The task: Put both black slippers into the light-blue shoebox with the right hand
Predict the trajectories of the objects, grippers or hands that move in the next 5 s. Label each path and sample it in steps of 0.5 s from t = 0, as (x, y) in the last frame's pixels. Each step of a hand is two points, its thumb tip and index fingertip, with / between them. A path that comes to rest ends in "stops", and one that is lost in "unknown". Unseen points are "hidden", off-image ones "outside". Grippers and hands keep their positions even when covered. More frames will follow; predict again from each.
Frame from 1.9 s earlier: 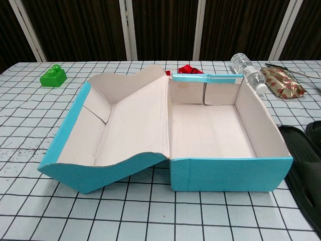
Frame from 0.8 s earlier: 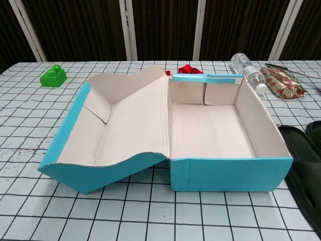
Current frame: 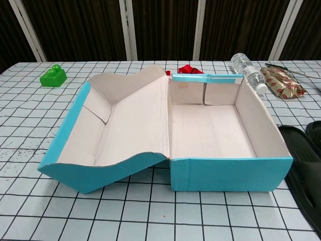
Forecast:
black slipper: (307, 178) (307, 178) (307, 178) (307, 177) (306, 160) (303, 120) (270, 95) (224, 95) (202, 103) (198, 116) (199, 125)
right robot hand: outside outside outside (320, 194)/(308, 154) outside outside (264, 99)/(245, 54) (239, 98)/(228, 61) (208, 103)/(208, 77) (204, 118)/(205, 92) (206, 136)/(208, 105)

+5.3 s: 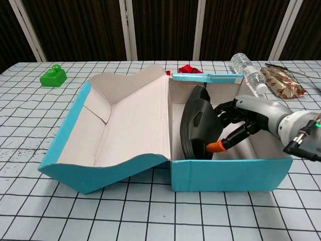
black slipper: (200, 127) (201, 127) (200, 128) (200, 126) (204, 125) (209, 132) (210, 136) stops
light-blue shoebox: (168, 132) (166, 133) (161, 139) (160, 142) (160, 141) (164, 145) stops
right robot hand: (206, 148)/(210, 113) (206, 154)/(210, 115) (208, 154)/(208, 114) (213, 147)/(208, 109) (216, 137)/(208, 102) (227, 143)/(214, 106) (226, 147)/(211, 109) (220, 152)/(204, 112) (221, 148)/(206, 108) (229, 133)/(215, 93) outside

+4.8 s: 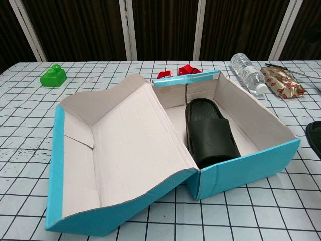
black slipper: (316, 140) (316, 140) (316, 140) (316, 139) (315, 138) (315, 134) (316, 115) (313, 86) (282, 82) (238, 94) (224, 101)
right robot hand: outside outside outside outside outside outside outside outside outside (255, 65)/(237, 53) (238, 73)/(227, 65)

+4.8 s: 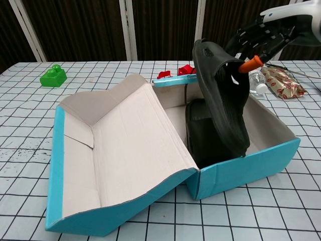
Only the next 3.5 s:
black slipper: (210, 136) (210, 136) (210, 136) (211, 136) (214, 137) (220, 139) stops
black slipper: (223, 96) (225, 107) (226, 113) (226, 114) (229, 120) (234, 126) (235, 121) (235, 119)
light-blue shoebox: (165, 147) (165, 147) (165, 147) (165, 147) (170, 149) (178, 152) stops
right robot hand: (239, 70)/(225, 58) (238, 79)/(232, 75) (234, 84)/(233, 88) (222, 91)/(220, 95) (211, 106)/(209, 105) (213, 114)/(210, 113) (209, 75)/(205, 86) (246, 49)/(229, 36)

